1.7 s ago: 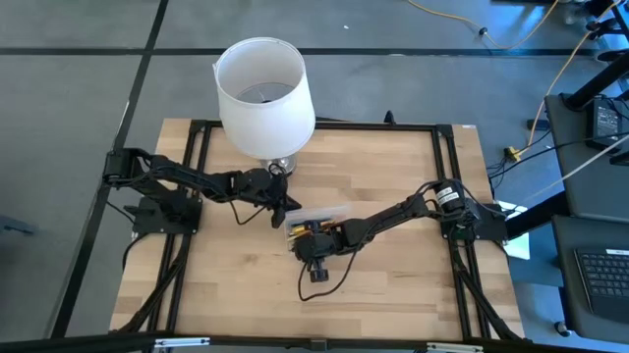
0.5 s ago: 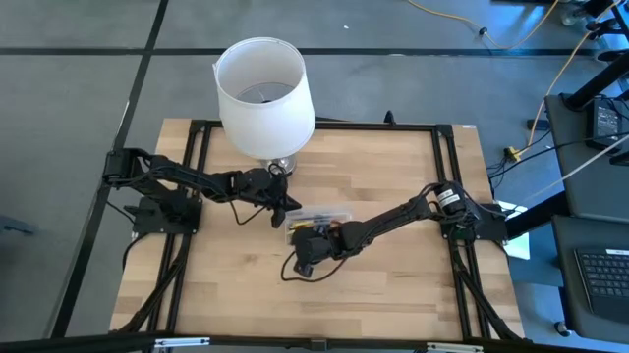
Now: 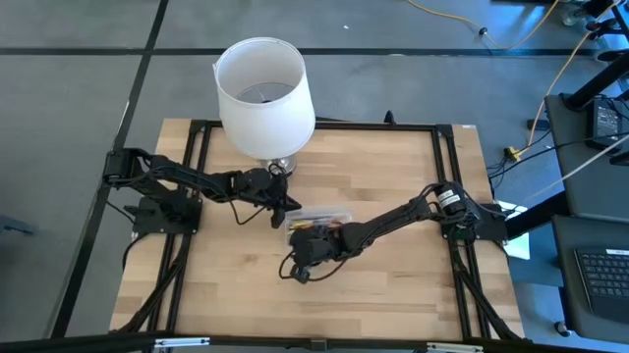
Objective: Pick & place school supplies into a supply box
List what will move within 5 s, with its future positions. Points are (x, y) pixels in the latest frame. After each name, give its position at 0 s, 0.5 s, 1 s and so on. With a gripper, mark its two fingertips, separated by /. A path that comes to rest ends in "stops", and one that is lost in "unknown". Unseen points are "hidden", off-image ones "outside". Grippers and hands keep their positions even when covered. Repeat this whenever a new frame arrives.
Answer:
robot's left gripper: (301, 207)/(301, 207) (301, 210)/(301, 210) (295, 227)/(295, 227) (292, 227)/(292, 227) (291, 227)/(291, 227) (291, 223)/(291, 223) (291, 226)/(291, 226) (291, 227)/(291, 227) (296, 234)/(296, 235) (309, 249)/(309, 249) (313, 250)/(313, 250)
robot's right gripper: (291, 256)/(294, 249) (298, 274)/(301, 267) (322, 268)/(325, 259) (323, 236)/(324, 228) (321, 225)/(321, 218) (322, 229)/(322, 221) stops

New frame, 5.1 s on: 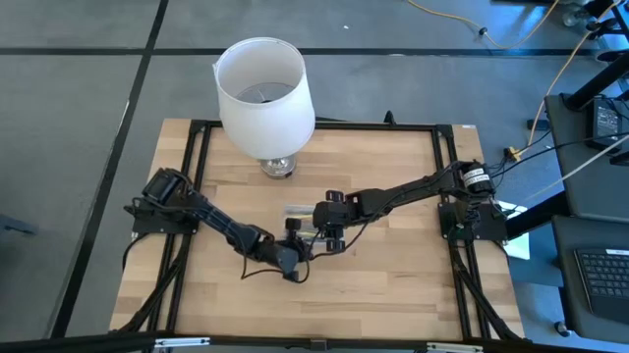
robot's left gripper: (313, 246)/(313, 246) (314, 248)/(314, 248) (302, 226)/(302, 226) (297, 226)/(297, 226) (297, 230)/(297, 230) (296, 229)/(296, 229) (273, 209)/(273, 209) (252, 200)/(252, 200) (248, 194)/(248, 194) (249, 188)/(249, 188) (249, 186)/(249, 187)
robot's right gripper: (326, 231)/(326, 223) (324, 233)/(324, 225) (325, 235)/(324, 227) (325, 235)/(324, 228) (325, 236)/(325, 228) (323, 236)/(323, 229) (341, 232)/(341, 223) (367, 214)/(368, 206) (380, 205)/(381, 198) (386, 204)/(387, 197) (395, 197)/(396, 189)

